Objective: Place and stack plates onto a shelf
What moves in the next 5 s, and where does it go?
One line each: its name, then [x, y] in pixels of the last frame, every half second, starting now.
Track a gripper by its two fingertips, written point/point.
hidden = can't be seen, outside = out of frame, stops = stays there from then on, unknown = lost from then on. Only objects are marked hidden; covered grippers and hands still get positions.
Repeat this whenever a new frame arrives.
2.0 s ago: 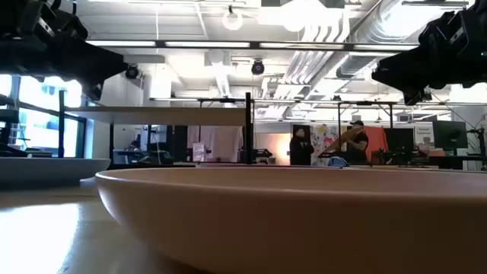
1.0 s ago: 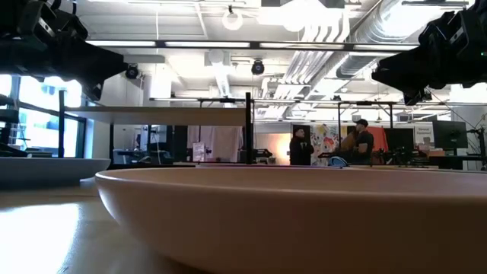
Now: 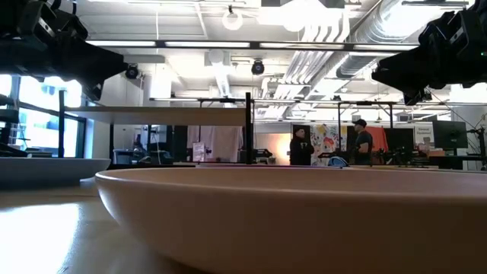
robot's left gripper: [127, 66]/[124, 60] [128, 66]/[124, 60] [130, 45]/[127, 37] [132, 47]/[129, 39] [132, 52]/[131, 44] [120, 3]/outside outside [159, 17]/[161, 13] [158, 20]/[161, 15] stops
robot's right gripper: [379, 65]/[373, 76] [379, 65]/[373, 76] [379, 65]/[373, 76] [379, 65]/[373, 76] [376, 64]/[371, 78] outside/[383, 6] [372, 27]/[376, 34] [377, 98]/[382, 100] [375, 138]/[380, 137] [369, 165]/[372, 162] [373, 178]/[375, 174]

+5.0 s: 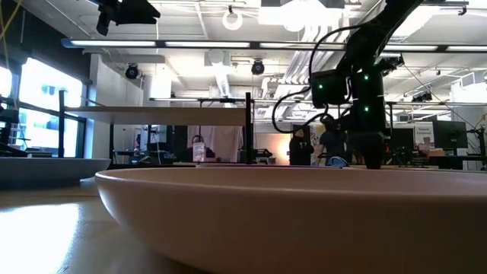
orange plate: hidden hidden hidden [393, 158] [364, 123] [316, 65] [267, 6] [220, 44] [208, 74] [207, 94] [207, 96]
robot's left gripper: [158, 21]/[161, 17] [158, 21]/[161, 17] [158, 21]/[161, 17] [158, 21]/[161, 17] [158, 21]/[161, 17] [160, 24]/[163, 20] [160, 24]/[163, 19] [161, 21]/[164, 15] [152, 8]/[154, 3] stops
robot's right gripper: [373, 178]/[375, 174] [369, 179]/[372, 175] [371, 177]/[371, 177] [386, 164]/[386, 164] [363, 108]/[363, 108] [315, 29]/[315, 29] outside [220, 34]/[220, 34] [215, 67]/[215, 67] [224, 87]/[224, 87] [229, 90]/[229, 90]

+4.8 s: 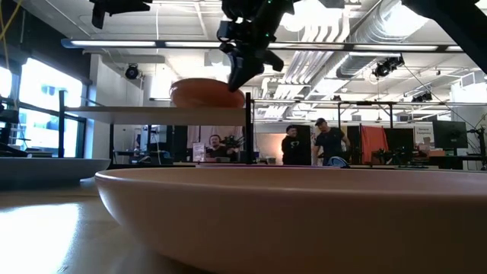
orange plate: [207, 94] [208, 98] [208, 102] stops
robot's left gripper: [151, 8]/[153, 2] [151, 7]/[153, 2] [151, 7]/[153, 2] [151, 7]/[153, 2] [151, 14]/[153, 9] [132, 11]/[130, 1] [71, 23]/[61, 9] [4, 55]/outside outside outside outside
robot's right gripper: [230, 91]/[230, 91] [232, 99]/[232, 99] [231, 100]/[231, 100] [233, 100]/[230, 99] [229, 69]/[227, 68] [247, 45]/[247, 47] [246, 20]/[247, 24] outside/[249, 5] outside stops

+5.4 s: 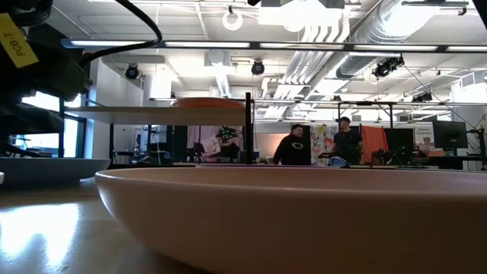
peach plate: [0, 179] [17, 151] [102, 87] [190, 50] [197, 61] [204, 67] [207, 72] [209, 82] [206, 86] [205, 96] [207, 101]
robot's left gripper: outside outside [129, 100]/[129, 99] [171, 52]/[171, 52] [174, 56]/[174, 56] [181, 65]/[181, 65] [181, 71]/[181, 71] [181, 88]/[181, 88] [180, 91]/[180, 91] [180, 98]/[180, 98] [179, 99]/[182, 97]
robot's right gripper: outside/[253, 2] outside/[252, 1] [248, 14]/[250, 16] [252, 25]/[256, 25] [260, 35]/[264, 34] [268, 51]/[272, 50] [268, 58]/[272, 57] stops

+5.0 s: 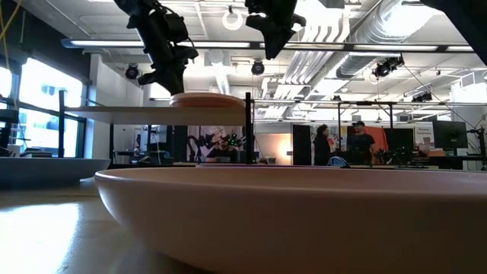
beige plate: hidden hidden hidden hidden hidden hidden hidden [302, 161] [307, 132] [283, 74] [258, 53]
robot's left gripper: [179, 99]/[182, 97] [188, 87]/[190, 84] [183, 62]/[185, 58] [175, 66]/[177, 63] [174, 67]/[177, 64] [174, 68]/[177, 65] [174, 68]/[177, 65] [174, 68]/[177, 65] [174, 68]/[177, 65] [172, 64]/[175, 61] [173, 46]/[176, 43]
robot's right gripper: [268, 59]/[271, 58] [275, 72]/[277, 72] [304, 116]/[304, 118] [308, 128]/[306, 129] [318, 155]/[316, 155] [318, 173]/[316, 172] [317, 181]/[315, 180] [317, 163]/[317, 163] [314, 120]/[314, 120] [285, 63]/[285, 63] [260, 27]/[260, 27]

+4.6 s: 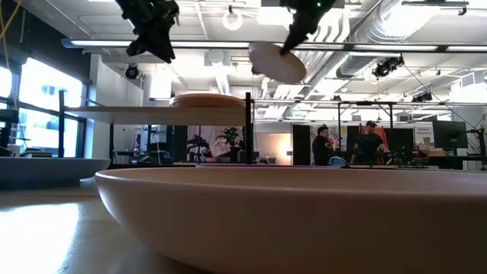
beige plate: [278, 62] [254, 51] [229, 40] [216, 59] [209, 83] [209, 89] [208, 94] [208, 97] stops
robot's left gripper: [170, 63]/[173, 60] [174, 42]/[176, 39] [177, 30]/[179, 27] [177, 30]/[179, 27] [177, 30]/[179, 27] [177, 30]/[179, 27] [177, 30]/[179, 27] [176, 30]/[179, 27] [176, 31]/[178, 27] [170, 36]/[173, 33] [170, 36]/[173, 33]
robot's right gripper: [279, 54]/[279, 54] [256, 20]/[256, 20] [233, 24]/[233, 24] [217, 53]/[217, 53] [218, 82]/[218, 82] [225, 93]/[225, 93] [226, 93]/[225, 92] [224, 85]/[223, 83] [230, 84]/[228, 83] [229, 88]/[228, 88] [227, 90]/[226, 90]

